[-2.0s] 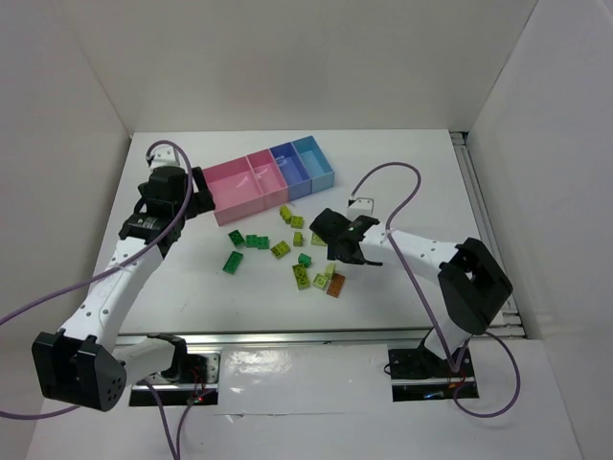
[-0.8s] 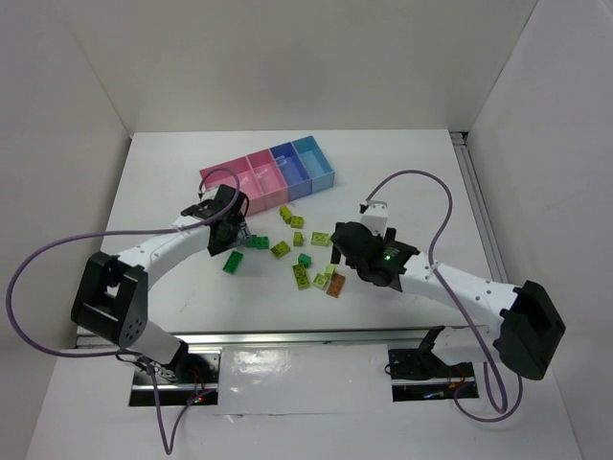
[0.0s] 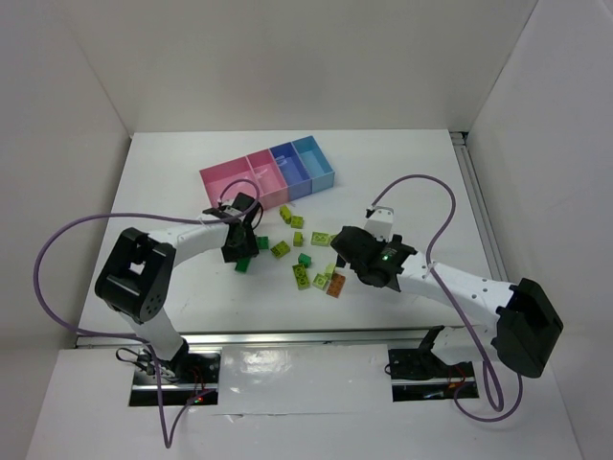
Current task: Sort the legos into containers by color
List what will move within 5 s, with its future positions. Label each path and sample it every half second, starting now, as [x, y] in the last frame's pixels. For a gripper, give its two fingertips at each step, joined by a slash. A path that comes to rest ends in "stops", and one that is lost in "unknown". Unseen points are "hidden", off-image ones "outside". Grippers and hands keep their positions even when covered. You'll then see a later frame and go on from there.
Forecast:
long dark green brick: [243, 262] [252, 261] [249, 224] [238, 182] [238, 181] [238, 181] [238, 181] [238, 181] hidden [238, 181] [238, 181]
medium dark green brick: hidden hidden [236, 237] [236, 237] [236, 237] [235, 236] [234, 226] [232, 190] hidden hidden hidden
robot's left gripper: [237, 260]/[251, 256] [246, 263]/[254, 261] [244, 216]/[249, 215] [222, 189]/[244, 181] [213, 243]/[233, 233] [226, 243]/[242, 233] [229, 233]/[234, 230] [220, 192]/[241, 180] [230, 234]/[256, 225] [234, 245]/[256, 236] [227, 247]/[247, 237]

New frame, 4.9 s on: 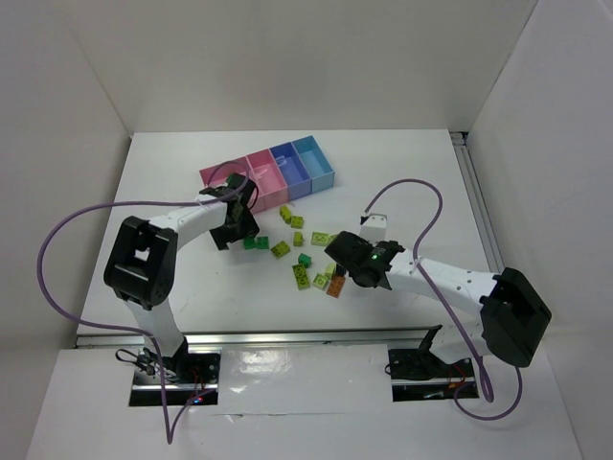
small dark green brick: [249, 242] [247, 242] [242, 245] [247, 245] [250, 241] hidden hidden [216, 186] stops
robot's left gripper: [227, 247]/[249, 237] [227, 248]/[250, 238] [228, 250]/[251, 242] [238, 247]/[255, 244] [245, 244]/[251, 243] [231, 192]/[237, 190] [233, 208]/[250, 203] [257, 246]/[279, 241] [257, 244]/[278, 239] [251, 241]/[271, 236] [257, 238]/[262, 238]
robot's right gripper: [349, 266]/[381, 270] [348, 267]/[381, 271] [348, 269]/[380, 272] [347, 270]/[379, 273] [347, 271]/[379, 273] [347, 271]/[379, 273] [347, 269]/[379, 272] [346, 270]/[378, 273] [345, 269]/[378, 272] [337, 270]/[369, 271] [323, 254]/[354, 255]

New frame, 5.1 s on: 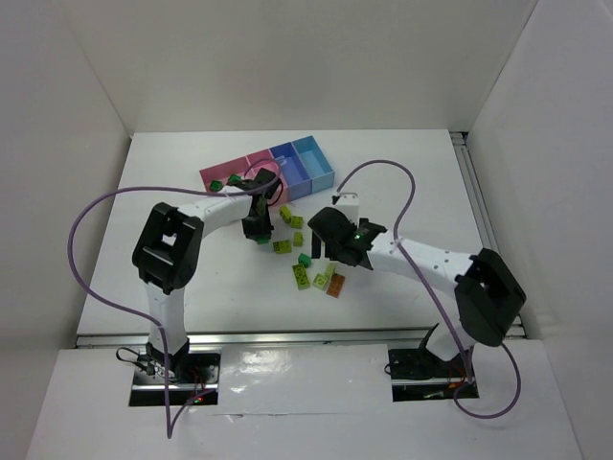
small dark green brick: [262, 238] [249, 209] [228, 194] hidden hidden hidden hidden [224, 217] [224, 217] hidden hidden
small light lime brick: hidden hidden hidden hidden hidden hidden [317, 177] hidden [317, 191] stops
robot's left gripper: [256, 238]/[262, 237] [248, 210]/[254, 209] [215, 194]/[221, 192] [211, 200]/[234, 190] [212, 192]/[236, 182] [214, 197]/[240, 188] [215, 204]/[235, 196] [212, 218]/[233, 210] [228, 204]/[253, 198] [257, 243]/[280, 241] [247, 245]/[270, 241]
robot's right gripper: [322, 248]/[353, 249] [327, 250]/[354, 246] [328, 240]/[342, 238] [331, 225]/[342, 224] [319, 156]/[329, 156] [304, 161]/[326, 161] [304, 170]/[325, 170] [306, 185]/[327, 184] [322, 205]/[351, 204] [318, 247]/[348, 241] [313, 241]/[339, 234]

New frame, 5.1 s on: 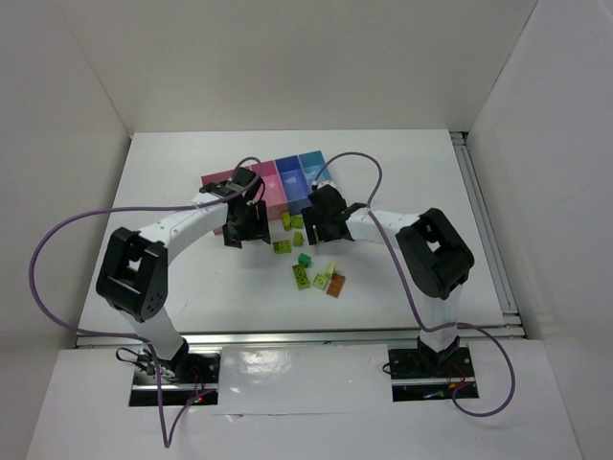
medium olive green brick: [282, 246] [282, 246] [282, 246] [282, 246] [281, 246] [278, 243] [276, 242] [276, 228] [278, 194] [270, 191] [268, 195]
medium light lime brick: [319, 233] hidden hidden hidden [315, 179] stops
robot's left gripper: [242, 246]/[265, 242] [242, 246]/[267, 243] [243, 243]/[271, 242] [251, 241]/[278, 241] [263, 244]/[289, 250] [262, 242]/[284, 245] [264, 240]/[285, 242] [267, 241]/[278, 242] [269, 199]/[281, 199] [259, 191]/[277, 189] [253, 179]/[274, 176]
robot's right gripper: [313, 238]/[337, 232] [318, 225]/[334, 221] [322, 166]/[338, 166] [306, 173]/[333, 171] [329, 162]/[359, 163] [350, 183]/[379, 185] [349, 183]/[378, 185] [347, 184]/[377, 186] [344, 180]/[373, 182] [323, 207]/[352, 205] [295, 264]/[318, 255]

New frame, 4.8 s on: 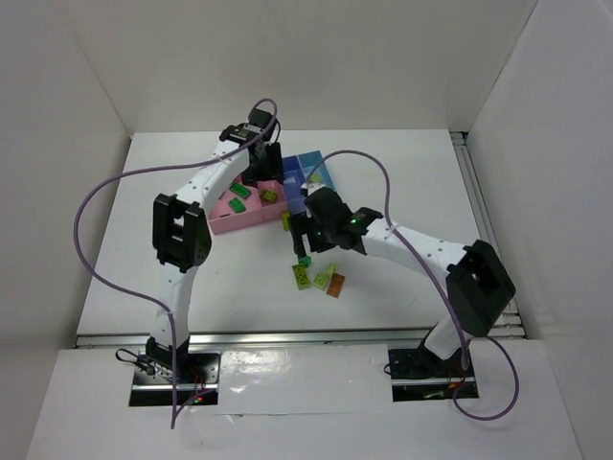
long olive green brick: [301, 276] [301, 276] [301, 276] [301, 275] [300, 275] hidden [270, 195] [272, 200] stops
robot's left gripper: [257, 186]/[278, 182] [248, 179]/[271, 176] [243, 208]/[265, 206] [243, 207]/[265, 204] [239, 205]/[261, 202] [195, 209]/[218, 200] [195, 219]/[218, 208] [196, 217]/[218, 207] [196, 216]/[218, 207] [202, 216]/[224, 208] [204, 216]/[225, 208]
robot's right gripper: [296, 250]/[322, 241] [295, 265]/[315, 258] [291, 269]/[313, 260] [288, 279]/[307, 270] [294, 279]/[303, 274] [270, 211]/[281, 207] [264, 187]/[276, 184] [285, 190]/[303, 187] [341, 264]/[362, 266] [327, 290]/[349, 291] [334, 282]/[346, 283]

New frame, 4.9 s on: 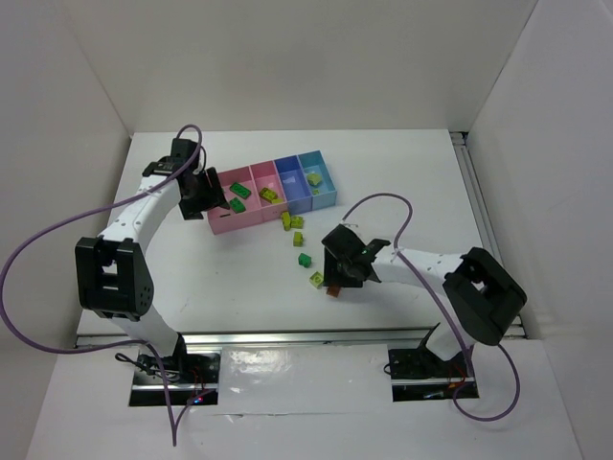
flat orange brick: [335, 285] [342, 260] [305, 185] [291, 180] [289, 178] [291, 178] [291, 178] [291, 178] hidden hidden [291, 178]
small olive green brick: [298, 239] [298, 239] [298, 239] [298, 239] [298, 239] [298, 239] [298, 239] [298, 239] [299, 237] [286, 214] [270, 192]
robot's left gripper: [203, 216]/[225, 208] [204, 216]/[226, 208] [219, 221]/[239, 214] [241, 244]/[260, 238] [249, 238]/[269, 234] [302, 240]/[325, 244] [281, 240]/[304, 240] [287, 243]/[303, 243] [299, 239]/[301, 239] [287, 214]/[289, 214] [271, 183]/[273, 183]
robot's right gripper: [326, 283]/[343, 284] [344, 268]/[354, 268] [301, 179]/[311, 178] [288, 162]/[308, 160] [308, 178]/[327, 177] [370, 230]/[395, 242] [330, 261]/[356, 265] [327, 267]/[347, 269] [335, 262]/[342, 263] [338, 191]/[346, 193] [318, 167]/[325, 168]

